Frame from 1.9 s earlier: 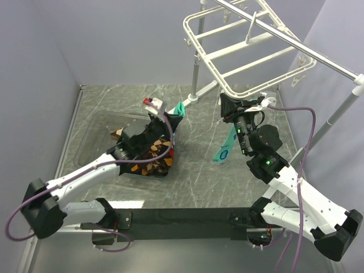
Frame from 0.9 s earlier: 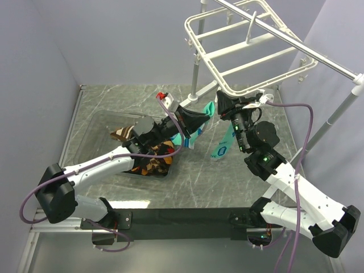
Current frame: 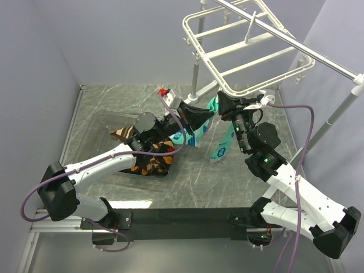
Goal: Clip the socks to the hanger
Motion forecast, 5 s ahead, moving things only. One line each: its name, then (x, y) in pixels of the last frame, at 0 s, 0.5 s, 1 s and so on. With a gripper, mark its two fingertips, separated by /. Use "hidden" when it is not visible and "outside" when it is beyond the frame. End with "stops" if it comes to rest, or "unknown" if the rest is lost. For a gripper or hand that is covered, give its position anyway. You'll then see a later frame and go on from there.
teal patterned sock: (198, 127) (199, 126) (199, 126) (199, 122) (205, 125) (211, 129) stops
teal patterned sock: (230, 135) (232, 137) (230, 137) (234, 134) (231, 135) (238, 133) (237, 133) stops
robot's left gripper: (213, 112)/(213, 112) (214, 109)/(214, 109) (216, 108)/(216, 108) (212, 103)/(212, 103) (224, 106)/(224, 106) (240, 107)/(243, 110) (198, 82)/(210, 89) (177, 62)/(189, 65) (187, 60)/(195, 66) (199, 66)/(204, 73) (201, 69)/(203, 72)
robot's right gripper: (221, 91)/(225, 92) (221, 92)/(225, 92) (220, 93)/(225, 93) (215, 95)/(230, 95) (239, 100)/(254, 101) (258, 100)/(275, 104) (240, 95)/(259, 95) (212, 79)/(229, 75) (212, 86)/(228, 82) (225, 90)/(241, 86) (223, 97)/(239, 94)

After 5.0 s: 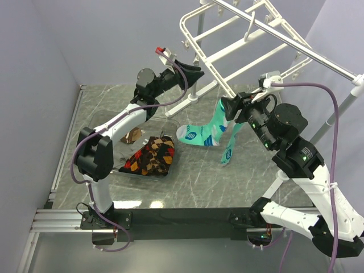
teal patterned sock: (209, 129) (209, 129) (209, 129) (209, 129) (208, 129) (208, 129) (208, 129) (209, 128) (213, 125) (257, 130) (250, 128)
teal patterned sock: (235, 135) (235, 134) (235, 134) (236, 135) (236, 136) (234, 136) (231, 136) (237, 136) (250, 131) (271, 131) (265, 130)
robot's left gripper: (201, 69)/(204, 72) (202, 62)/(205, 66) (204, 63)/(204, 63) (212, 72)/(212, 72) (201, 75)/(207, 81) (183, 56)/(192, 65) (193, 58)/(200, 68) (207, 63)/(209, 65) (216, 66)/(218, 68) (227, 73)/(229, 75) (221, 87)/(222, 89)
robot's right gripper: (223, 98)/(239, 94) (226, 99)/(242, 95) (225, 99)/(241, 95) (219, 103)/(234, 98) (228, 105)/(244, 101) (230, 110)/(246, 107) (231, 109)/(247, 107) (230, 111)/(246, 108) (232, 113)/(248, 110) (226, 114)/(242, 112) (233, 109)/(249, 110)

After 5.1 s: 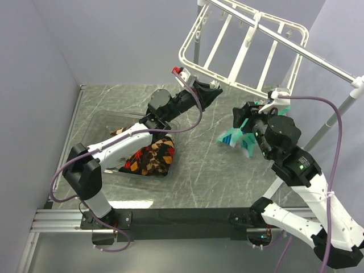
white clip hanger: (245, 48) (245, 51) (247, 53) (248, 53) (249, 53) (248, 53) (249, 52) stops
teal patterned sock: (247, 127) (259, 141) (268, 140) (265, 131) (274, 135) (264, 131) (270, 140) (267, 136) stops
teal patterned sock: (263, 130) (276, 134) (282, 132) (282, 129) (284, 131) (276, 130) (280, 134) (278, 133) (274, 133) stops
robot's left gripper: (220, 87)/(222, 89) (226, 90)/(227, 92) (232, 95)/(234, 97) (232, 98)/(234, 100) (231, 98)/(232, 100) (230, 97)/(232, 99) (224, 99)/(231, 107) (171, 116)/(182, 120) (153, 144)/(164, 143) (152, 158)/(161, 154) (158, 156)/(166, 152)
robot's right gripper: (234, 108)/(250, 109) (239, 105)/(254, 106) (227, 106)/(239, 105) (222, 101)/(234, 101) (219, 94)/(231, 95) (224, 93)/(227, 93) (225, 91)/(227, 91) (224, 91)/(226, 91) stops

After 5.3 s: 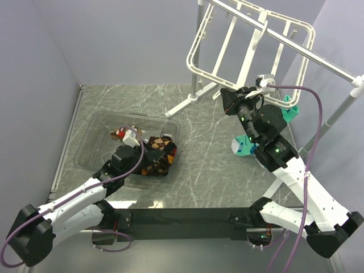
black, red and orange argyle sock: (155, 157) (151, 149) (173, 137) (187, 134) (195, 128) (209, 124) (209, 121) (209, 120) (210, 120) (210, 122) (212, 119)
robot's left gripper: (163, 152)/(164, 152) (164, 131)/(164, 131) (188, 115)/(188, 115) (203, 116)/(203, 116) (211, 112)/(211, 112) (212, 106)/(212, 106) (212, 103)/(212, 103) stops
robot's right gripper: (223, 89)/(224, 89) (223, 89)/(224, 89) (223, 87)/(224, 87) (223, 88)/(224, 88) (221, 88)/(223, 88) (221, 89)/(223, 89) (221, 88)/(223, 88) (220, 88)/(222, 88) (220, 88)/(221, 88) (222, 89)/(223, 89) (212, 95)/(228, 93)

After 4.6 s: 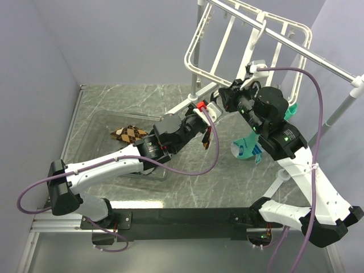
teal patterned sock: (263, 136) (263, 135) (266, 134) (265, 132) (268, 134) (269, 131) (269, 132) (268, 133) (268, 133) (274, 130) (270, 130)
teal patterned sock: (274, 134) (274, 134) (276, 131) (281, 127) (281, 126) (281, 126) (278, 129) (277, 129) (277, 128) (281, 126) (280, 122)
black, red and orange argyle sock: (210, 123) (212, 118) (219, 115) (219, 118) (222, 119) (220, 112) (221, 114) (222, 116) (223, 119) (230, 128) (226, 123)
robot's left gripper: (214, 103)/(214, 103) (216, 103)/(216, 103) (211, 103)/(225, 119) (178, 81)/(191, 91) (200, 89)/(207, 102) (204, 82)/(210, 95) (209, 81)/(214, 93) (212, 87)/(213, 91) (213, 94)/(215, 96) (215, 95)/(218, 97) (216, 102)/(219, 104)
robot's right gripper: (220, 90)/(223, 90) (213, 95)/(230, 93) (225, 93)/(241, 93) (237, 93)/(252, 94) (238, 93)/(253, 94) (238, 93)/(253, 94) (237, 93)/(252, 94) (237, 93)/(251, 94) (234, 95)/(249, 94) (222, 100)/(234, 98) (214, 100)/(226, 98)

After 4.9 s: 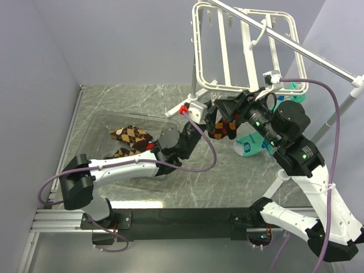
teal patterned sock: (280, 122) (282, 119) (283, 115) (282, 120) (282, 124) (282, 124) (280, 123) (280, 124) (280, 124) stops
robot's left gripper: (215, 100)/(219, 101) (215, 103)/(218, 104) (221, 104)/(224, 106) (212, 99)/(213, 102) (207, 100)/(208, 102) (205, 99)/(205, 101) (205, 99)/(205, 100) (204, 98)/(204, 100) (204, 98)/(204, 100) (204, 98)/(204, 100) (195, 94)/(200, 104)
robot's right gripper: (216, 100)/(228, 98) (213, 99)/(225, 97) (219, 101)/(231, 99) (213, 102)/(226, 98) (204, 100)/(216, 95) (199, 97)/(211, 93) (196, 94)/(205, 90) (197, 92)/(204, 89) (198, 91)/(205, 88) (200, 89)/(204, 87) (204, 86)/(209, 85)

